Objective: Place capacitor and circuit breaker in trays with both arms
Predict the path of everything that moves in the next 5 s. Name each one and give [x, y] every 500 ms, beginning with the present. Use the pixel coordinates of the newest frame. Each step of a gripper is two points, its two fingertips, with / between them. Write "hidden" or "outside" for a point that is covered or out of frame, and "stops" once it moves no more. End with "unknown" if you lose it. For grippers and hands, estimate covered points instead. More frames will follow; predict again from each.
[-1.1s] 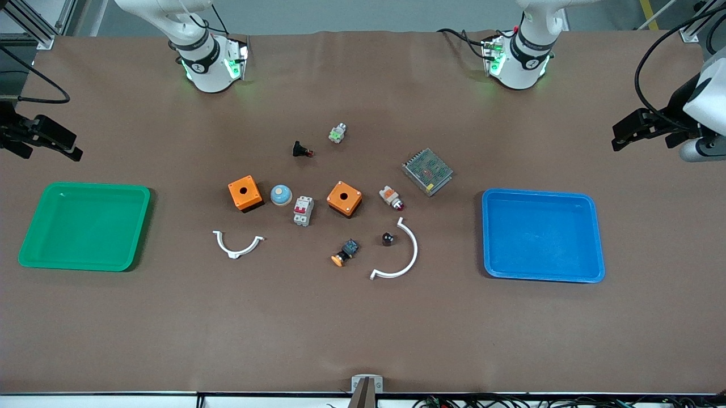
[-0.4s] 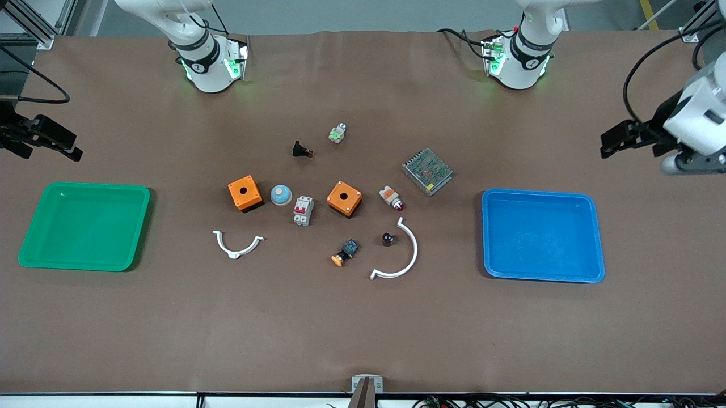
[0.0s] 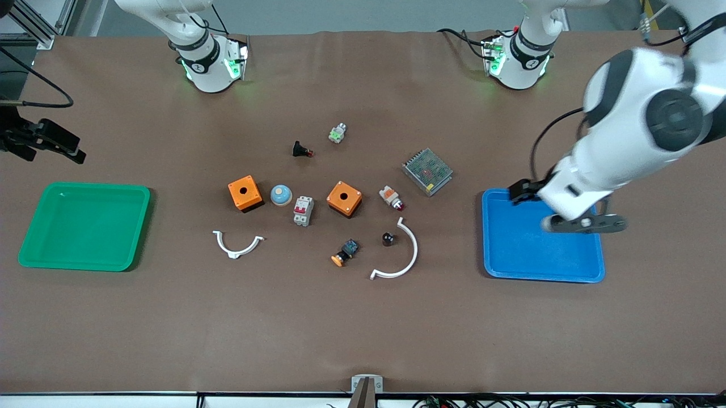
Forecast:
white and red circuit breaker: [303, 211] [303, 211] [303, 211] [303, 211] [303, 211] [303, 211] [303, 211] [302, 211] [259, 207] [215, 204] [172, 201]
small black capacitor: [388, 239] [388, 239] hidden hidden hidden hidden hidden [450, 269] [475, 264] [501, 259] [526, 254]
robot's left gripper: [518, 201]/[559, 201] [440, 234]/[473, 231] [391, 252]/[416, 248] [376, 243]/[398, 240] [379, 243]/[397, 241] [382, 243]/[393, 242] [393, 259]/[405, 257] [460, 279]/[473, 276] [510, 274]/[523, 272] [528, 260]/[541, 257] [530, 257]/[542, 254]
robot's right gripper: [36, 157]/[82, 159] [99, 166]/[143, 163] [205, 180]/[243, 177] [263, 187]/[295, 189] [273, 201]/[303, 203] [280, 206]/[310, 208] [287, 210]/[311, 212] [293, 211]/[306, 212] [294, 211]/[306, 212] [263, 196]/[277, 198] [154, 205]/[169, 206]

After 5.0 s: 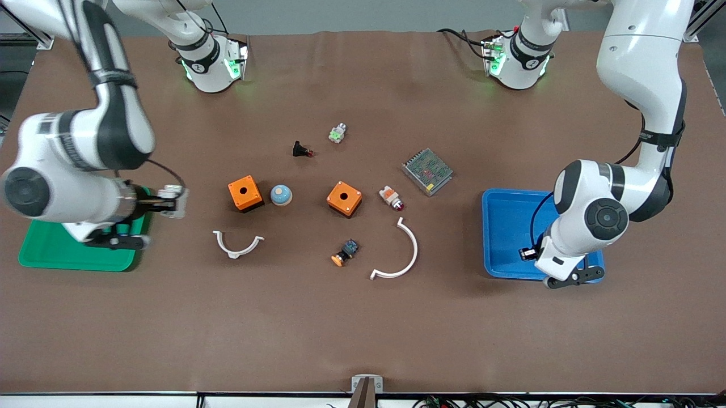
white and red circuit breaker: [174, 201] [125, 212] [79, 223] [80, 225] [81, 227] stops
small black capacitor: [525, 254] [535, 249] [545, 245] [546, 242] [548, 238] stops
robot's left gripper: [530, 257]/[542, 254] [538, 251]/[549, 248] [544, 248]/[555, 244] [543, 243]/[553, 239] [540, 240]/[561, 233] [555, 241]/[585, 230] [614, 231]/[657, 223] [642, 197]/[694, 193] [639, 147]/[693, 146] [629, 133]/[681, 132] [623, 125]/[673, 124]
robot's right gripper: [157, 205]/[172, 206] [74, 215]/[89, 214] [62, 227]/[76, 226] [63, 232]/[77, 231] [63, 231]/[76, 231] [64, 232]/[77, 232] [50, 235]/[75, 234] [18, 206]/[57, 207] [36, 191]/[78, 190] [53, 182]/[93, 181] [55, 177]/[96, 177]

